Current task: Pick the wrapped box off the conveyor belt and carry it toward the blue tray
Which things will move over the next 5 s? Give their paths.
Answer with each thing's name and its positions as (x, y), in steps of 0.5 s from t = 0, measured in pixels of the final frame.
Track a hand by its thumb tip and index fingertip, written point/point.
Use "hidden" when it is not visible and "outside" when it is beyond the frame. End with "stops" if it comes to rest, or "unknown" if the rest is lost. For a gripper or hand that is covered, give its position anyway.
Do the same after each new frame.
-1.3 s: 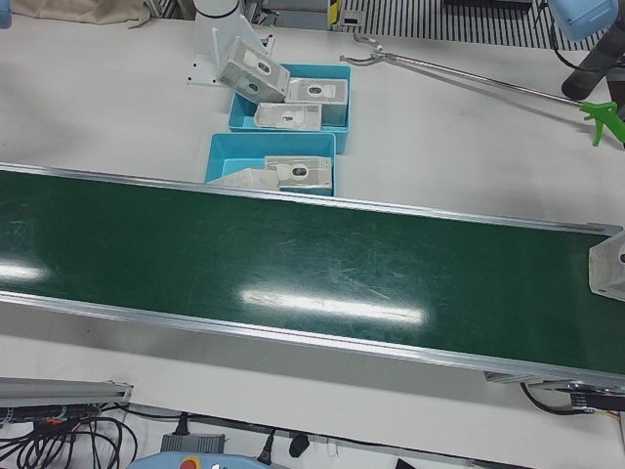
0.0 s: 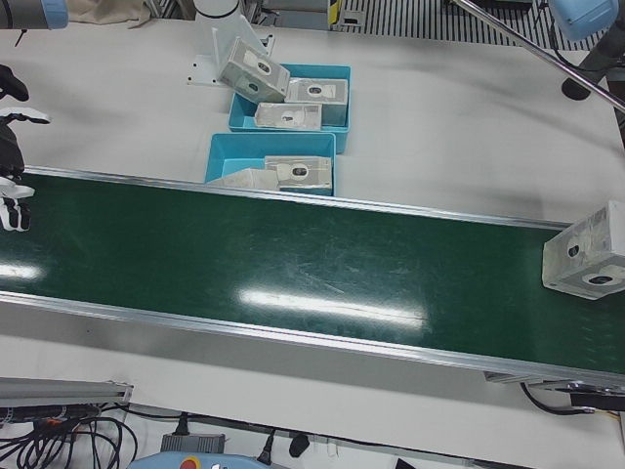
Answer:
large wrapped white box: (596, 250) (578, 248) (560, 245) (543, 242) (524, 241) (505, 239) (487, 237) (469, 235) (451, 232) (428, 230) (407, 227)
small wrapped white box: (242, 190) (242, 189) (242, 189) (242, 189) (240, 186) (238, 184) (236, 182) (235, 181) (236, 178) (269, 119) (290, 76)
metal reacher tool with green handle: (537, 52) (503, 93) (468, 134) (435, 175) (435, 177) (435, 178) (432, 181) (424, 187) (416, 191) (440, 147) (453, 113)
black and white robot hand: (50, 120)/(34, 191) (46, 113)/(27, 189) (43, 106)/(19, 187) (39, 100)/(12, 185) (34, 107)/(7, 190) (30, 115)/(3, 195) (26, 120)/(0, 198) (26, 119)/(0, 198) (26, 118)/(0, 198) (24, 107)/(5, 195) (22, 101)/(8, 193)
human hand: outside outside outside (595, 161)/(569, 181) (597, 167)/(571, 186) (599, 172)/(574, 191) (597, 178)/(572, 196) (582, 186)/(559, 204) (570, 192)/(547, 210) (594, 167)/(569, 182) (609, 147)/(583, 162)

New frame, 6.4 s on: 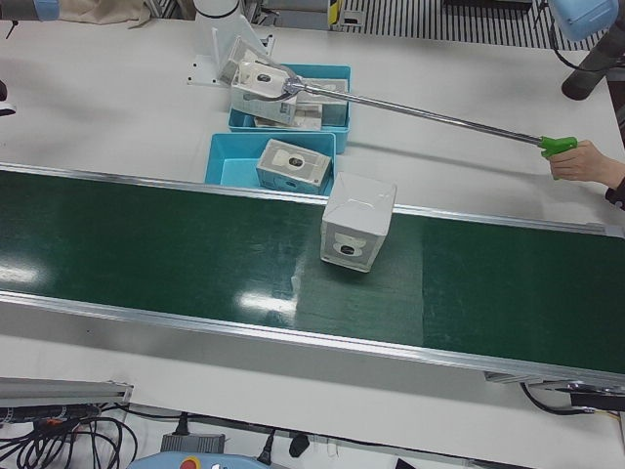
large wrapped white box: (357, 222) (338, 220) (316, 218) (294, 215) (276, 213) (257, 211) (238, 209) (220, 207) (203, 205) (186, 203) (169, 201)
small wrapped white box: (264, 93) (255, 95) (255, 95) (256, 95) (256, 95) (256, 95) (256, 95) (356, 103) (476, 113) (539, 158) (572, 222)
metal reacher tool with green handle: (412, 112) (397, 110) (433, 115) (476, 121) (500, 124) (506, 124) (512, 123) (556, 102) (607, 77) (557, 73) (452, 80)
black and white robot hand: (16, 109)/(0, 192) (19, 122)/(0, 201) (26, 126)/(1, 206) (33, 127)/(3, 209) (34, 125)/(4, 207) (36, 126)/(5, 207) (37, 126)/(7, 207) (48, 128)/(18, 205) (60, 131)/(32, 201) (64, 135)/(37, 206) (64, 139)/(38, 215)
human hand: (575, 145)/(549, 159) (556, 138)/(528, 154) (587, 149)/(560, 163) (621, 160)/(595, 173) outside outside outside outside outside outside (568, 114)/(560, 131)

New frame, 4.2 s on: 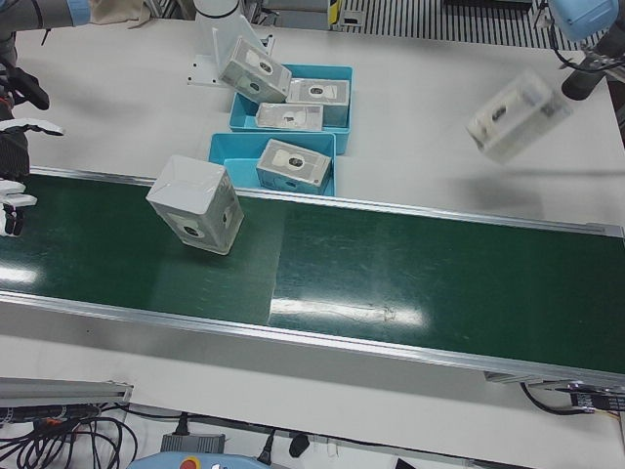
large wrapped white box: (196, 204) (180, 202) (163, 200) (146, 198) (129, 196) (115, 197) (102, 197) (98, 181) (104, 145) (151, 132) (204, 122)
small wrapped white box: (518, 116) (550, 180) (576, 231) stops
small wrapped grey box: (256, 71) (256, 71) (278, 80) (383, 121) (485, 161) stops
metal reacher tool with green handle: (623, 68) (520, 75) (455, 78) (541, 61) (623, 44) (556, 64) (489, 85) (465, 78) (498, 37) (482, 63) (458, 101)
black and white robot hand: (64, 132)/(37, 200) (64, 136)/(38, 209) (66, 140)/(39, 216) (72, 140)/(43, 215) (78, 141)/(48, 214) (83, 149)/(67, 221) (87, 158)/(85, 227) (90, 147)/(90, 203) (92, 113)/(76, 139) (139, 102)/(128, 127) (194, 95)/(191, 124)
human hand: outside outside (568, 114)/(560, 131) outside outside outside outside (609, 100)/(601, 118) (623, 94)/(619, 119) (608, 104)/(610, 126) (587, 118)/(597, 134)

